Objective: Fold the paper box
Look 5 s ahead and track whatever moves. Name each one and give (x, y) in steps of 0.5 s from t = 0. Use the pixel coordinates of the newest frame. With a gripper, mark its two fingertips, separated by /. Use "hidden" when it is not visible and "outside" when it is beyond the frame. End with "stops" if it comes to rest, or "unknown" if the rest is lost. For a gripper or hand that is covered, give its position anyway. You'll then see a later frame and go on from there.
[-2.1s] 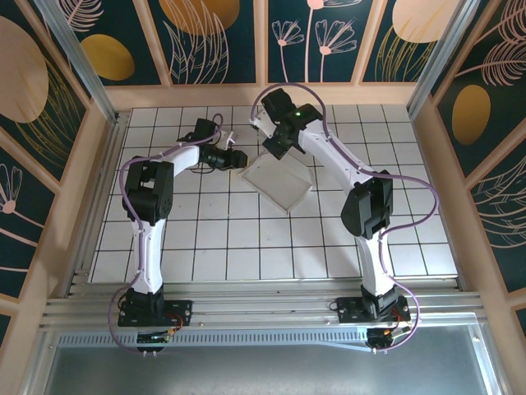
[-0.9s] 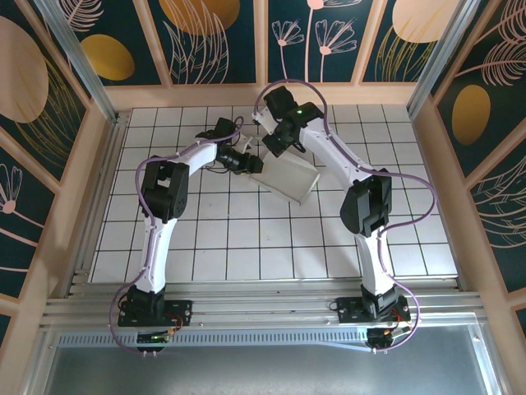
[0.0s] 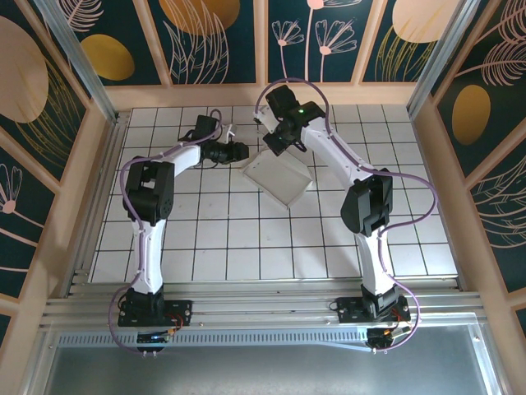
white paper box: (279, 173) (279, 172) (280, 172) (282, 169) (287, 163) (290, 162) (289, 173) (286, 182) (284, 184) (285, 189) (287, 195)
robot's left gripper: (241, 157)/(248, 155) (246, 164)/(252, 162) (250, 166)/(256, 165) (252, 165)/(255, 165) (252, 161)/(252, 161) (263, 157)/(263, 157) (270, 164)/(270, 164) (270, 169)/(270, 170) (272, 164)/(272, 172) (277, 160)/(277, 175) (278, 160)/(279, 180)
robot's right gripper: (275, 143)/(275, 143) (275, 143)/(275, 143) (275, 143)/(275, 143) (274, 144)/(275, 143) (278, 137)/(278, 137) (304, 121)/(317, 119) (294, 94)/(311, 87) (283, 145)/(294, 137) stops

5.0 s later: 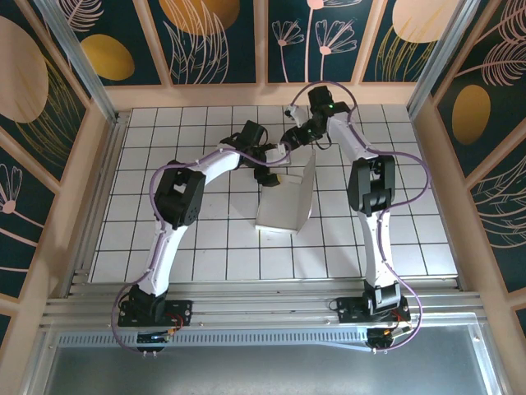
white paper box: (287, 195) (287, 195) (287, 195) (287, 194) (291, 182) (293, 148) (290, 149) stops
robot's left gripper: (278, 160)/(280, 180) (284, 147)/(286, 169) (291, 171)/(291, 187) (290, 174)/(290, 179) (287, 170)/(287, 170) (256, 156)/(262, 158) (251, 143)/(265, 144) (251, 126)/(261, 134) (256, 130)/(263, 137) (261, 133)/(262, 134) (265, 134)/(265, 134)
robot's right gripper: (283, 145)/(294, 139) (283, 123)/(297, 118) (299, 115)/(315, 114) (300, 118)/(317, 116) (302, 113)/(319, 112) (313, 102)/(332, 105) (323, 130)/(341, 130) (320, 139)/(334, 135) (321, 134)/(328, 132) (322, 133)/(324, 132) (318, 142)/(320, 142)

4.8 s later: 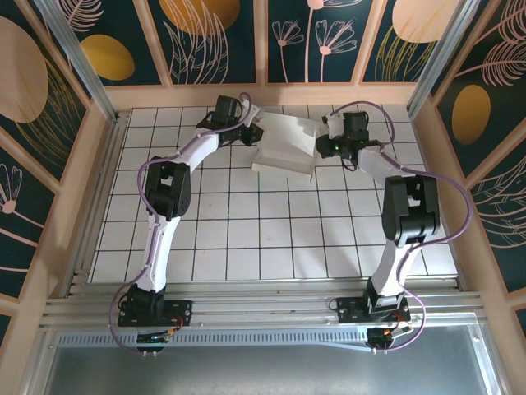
white paper box: (286, 146) (289, 151) (289, 157) (286, 167) (297, 151) (304, 151) (305, 156) (304, 156) (298, 151) (290, 156) (285, 157)
robot's left gripper: (262, 133)/(262, 133) (264, 135)/(264, 135) (265, 140)/(265, 140) (263, 149)/(263, 149) (268, 149)/(268, 149) (273, 142)/(273, 142) (275, 149)/(276, 149) (273, 146)/(276, 151) (244, 132)/(246, 132) (244, 132)/(244, 132) (249, 146)/(249, 146)
robot's right gripper: (317, 143)/(320, 142) (319, 141)/(320, 141) (320, 149)/(320, 149) (317, 164)/(318, 164) (312, 163)/(330, 158) (307, 134)/(321, 115) (303, 131)/(303, 112) (299, 134)/(299, 130) (297, 132)/(297, 131) (284, 135)/(284, 134) (283, 138)/(283, 138)

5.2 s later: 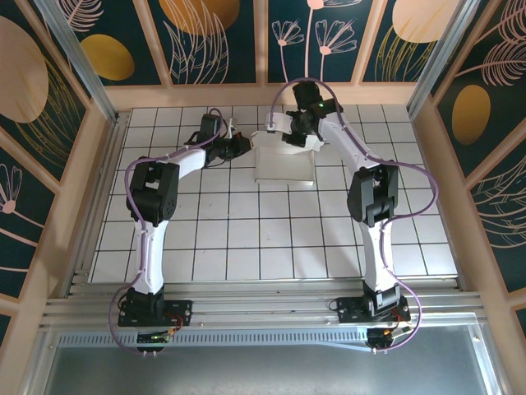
robot's left gripper: (251, 147)/(251, 147) (256, 147)/(256, 147) (259, 147)/(260, 147) (261, 147)/(261, 147) (264, 158)/(264, 158) (253, 168)/(256, 167) (233, 137)/(233, 137) (253, 147)/(253, 147) (251, 150)/(253, 149) (230, 137)/(234, 136) (234, 147)/(238, 147)
robot's right gripper: (283, 137)/(283, 136) (282, 136)/(282, 136) (283, 136)/(283, 136) (283, 137)/(283, 136) (281, 139)/(281, 138) (278, 140)/(278, 140) (278, 142)/(278, 141) (278, 142)/(278, 141) (279, 145)/(279, 144) (274, 149)/(276, 133) (333, 117)/(347, 112)

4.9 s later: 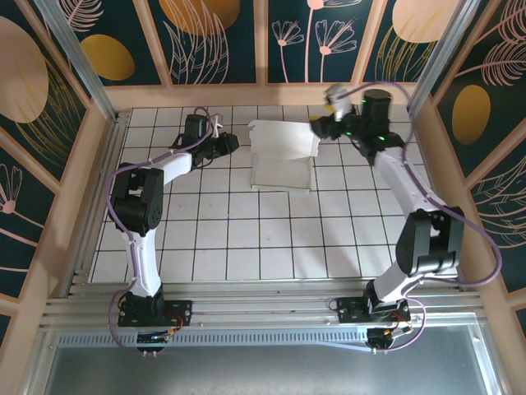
white paper box: (283, 154) (283, 154) (283, 154) (283, 153) (284, 152) (285, 147) (287, 145) (288, 146) (288, 137) (292, 136) (294, 135)
robot's left gripper: (235, 144)/(238, 142) (240, 144)/(249, 147) (245, 134)/(254, 136) (254, 140)/(257, 141) (254, 140)/(254, 140) (253, 135)/(253, 135) (256, 131)/(256, 131) (256, 142)/(256, 142) (256, 139)/(256, 139) (260, 133)/(261, 133) (263, 134)/(263, 134)
robot's right gripper: (309, 119)/(323, 108) (320, 140)/(332, 135) (311, 138)/(321, 132) (312, 141)/(316, 139) (316, 148)/(320, 146) (318, 138)/(318, 138) (317, 137)/(317, 137) (313, 151)/(313, 151) (308, 147)/(326, 145) (317, 116)/(330, 109) (319, 117)/(327, 103)

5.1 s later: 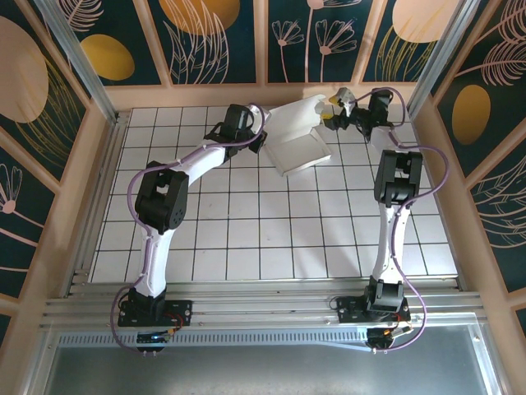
white paper box: (295, 135) (294, 134) (288, 134) (280, 136) (275, 145) (273, 149) (270, 151) (271, 146) stops
robot's left gripper: (263, 134)/(263, 134) (264, 131)/(264, 131) (259, 131)/(259, 131) (249, 131)/(249, 131) (249, 135)/(249, 135) (250, 140)/(250, 140) (250, 147)/(250, 147) (248, 155)/(248, 155) (210, 109)/(219, 109) (219, 147)/(229, 145) (221, 149)/(240, 146)
robot's right gripper: (320, 115)/(328, 101) (318, 113)/(319, 110) (312, 113)/(313, 113) (307, 131)/(307, 131) (309, 131)/(309, 131) (306, 134)/(307, 134) (304, 141)/(304, 141) (303, 144)/(303, 144) (301, 145)/(302, 145) (296, 129)/(315, 113) (278, 94)/(298, 88)

